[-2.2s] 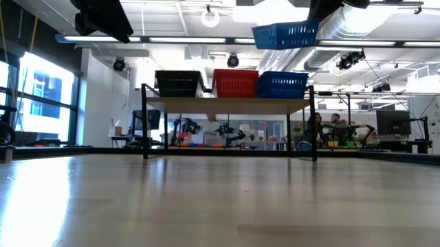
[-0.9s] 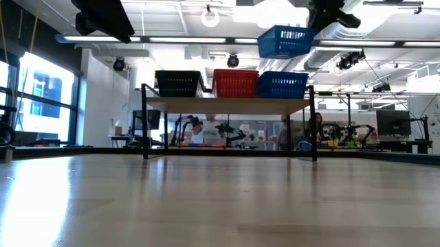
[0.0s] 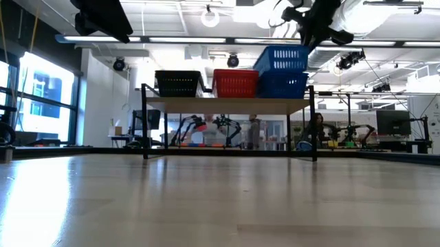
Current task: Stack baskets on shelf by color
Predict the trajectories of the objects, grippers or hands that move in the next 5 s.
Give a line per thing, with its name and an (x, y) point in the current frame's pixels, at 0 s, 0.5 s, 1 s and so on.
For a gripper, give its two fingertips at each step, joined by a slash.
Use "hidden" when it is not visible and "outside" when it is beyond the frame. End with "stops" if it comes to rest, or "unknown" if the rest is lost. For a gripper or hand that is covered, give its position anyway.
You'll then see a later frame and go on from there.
blue plastic basket: (280, 62) (277, 71) (281, 81) stops
robot's left gripper: (129, 42)/(131, 35) (129, 42)/(131, 35) (130, 42)/(133, 35) (157, 22)/(160, 14) (175, 9)/(179, 1) (174, 16)/(178, 9) stops
robot's right gripper: (301, 60)/(301, 60) (295, 64)/(295, 64) (293, 63)/(299, 65) (282, 49)/(287, 53) (267, 35)/(270, 39) (243, 34)/(243, 37) (236, 63)/(237, 65) (237, 72)/(238, 72) (232, 73)/(233, 74) (227, 73)/(228, 73) (222, 74)/(223, 74)

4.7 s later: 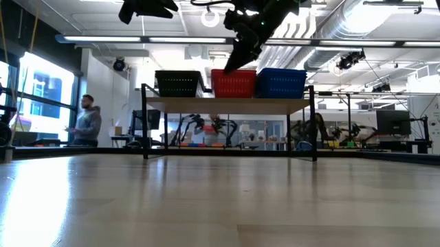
robot's left gripper: (173, 16)/(177, 10) (173, 16)/(178, 10) (173, 16)/(178, 10) (173, 16)/(178, 10) (173, 16)/(178, 10) (173, 16)/(178, 10) (174, 16)/(178, 10) (173, 17)/(178, 11) (173, 18)/(177, 13) (171, 23)/(176, 18) (170, 25)/(175, 21)
robot's right gripper: (226, 73)/(226, 73) (223, 74)/(223, 74) (224, 75)/(225, 75) (224, 74)/(225, 75) (227, 71)/(228, 72) (243, 52)/(246, 52) (265, 64)/(270, 64) (280, 66)/(285, 66) (252, 46)/(257, 52) (243, 48)/(249, 54) (248, 61)/(256, 66)

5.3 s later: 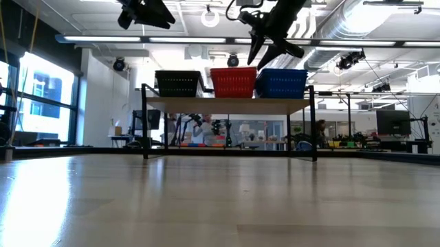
robot's left gripper: (170, 27)/(174, 23) (169, 27)/(174, 23) (169, 27)/(174, 23) (169, 27)/(174, 23) (169, 27)/(174, 23) (169, 27)/(174, 23) (169, 27)/(174, 23) (169, 27)/(174, 23) (169, 27)/(174, 23) (152, 10)/(155, 3) (135, 24)/(135, 16)
robot's right gripper: (249, 65)/(256, 70) (249, 70)/(256, 74) (247, 73)/(255, 77) (245, 72)/(252, 76) (241, 52)/(247, 57) (238, 56)/(245, 61) (237, 64)/(244, 69) (241, 67)/(248, 71) (238, 57)/(245, 61) (244, 15)/(249, 20) (252, 1)/(256, 6)

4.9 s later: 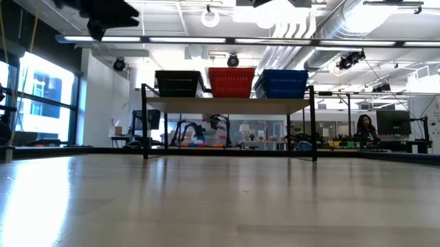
robot's left gripper: (140, 22)/(141, 15) (115, 35)/(113, 27) (118, 55)/(116, 47) (119, 65)/(117, 57) stops
robot's right gripper: (250, 1)/(253, 6) outside outside outside outside (345, 30)/(341, 37) (345, 46)/(341, 54) (336, 67)/(334, 74) stops

